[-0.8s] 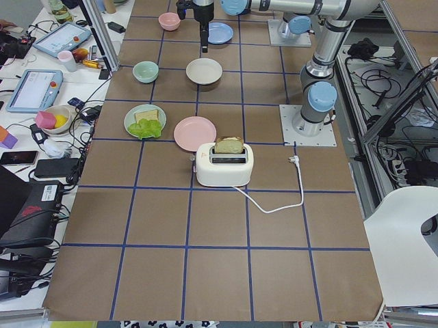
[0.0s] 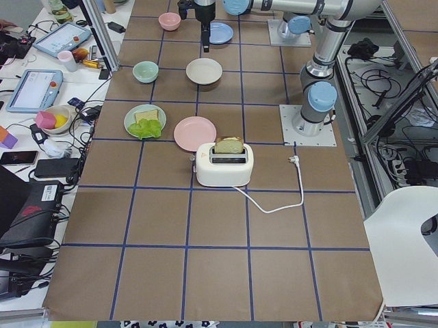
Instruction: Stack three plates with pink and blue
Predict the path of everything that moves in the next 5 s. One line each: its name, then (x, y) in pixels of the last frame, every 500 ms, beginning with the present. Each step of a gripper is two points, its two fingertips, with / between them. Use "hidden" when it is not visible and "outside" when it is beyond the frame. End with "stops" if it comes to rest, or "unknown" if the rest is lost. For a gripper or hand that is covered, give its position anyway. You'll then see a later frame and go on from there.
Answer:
pink plate: (195, 133) (195, 133) (195, 133) (194, 133) (192, 132) (189, 131) (185, 109) (187, 85) (197, 70) (202, 67) (204, 70)
blue plate: (217, 33) (217, 33) (217, 33) (217, 33) (217, 33) (217, 33) (217, 33) (215, 32) (212, 31) (208, 27) (204, 24)
left gripper: (207, 53)/(207, 50) (200, 76)/(200, 73) (194, 99)/(193, 95) (189, 117)/(188, 113) (189, 117)/(188, 113) (189, 116)/(188, 114) (186, 94)/(185, 92) (187, 70)/(187, 68) (198, 56)/(198, 54) (198, 53)/(198, 50) (194, 54)/(193, 51)
right gripper: outside outside outside (209, 8)/(209, 5) (212, 17)/(212, 14) (215, 27)/(215, 23) (216, 28)/(216, 25) (215, 25)/(215, 23) (212, 22)/(212, 20) (208, 18)/(208, 16) (204, 13)/(204, 11)

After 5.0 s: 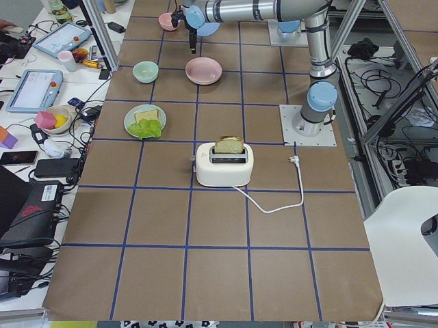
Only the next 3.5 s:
blue plate: (204, 23) (202, 36) (201, 48) (202, 58) (204, 68) stops
left gripper: (194, 54)/(193, 51) (198, 52)/(198, 49) (203, 51)/(203, 48) (207, 49)/(207, 46) (211, 47)/(211, 44) stops
right gripper: (204, 13)/(204, 11) (203, 24)/(203, 22) (201, 36)/(201, 34) (201, 42)/(201, 40) (202, 48)/(202, 44) (206, 46)/(206, 42) (211, 42)/(211, 39) (211, 42)/(211, 39)

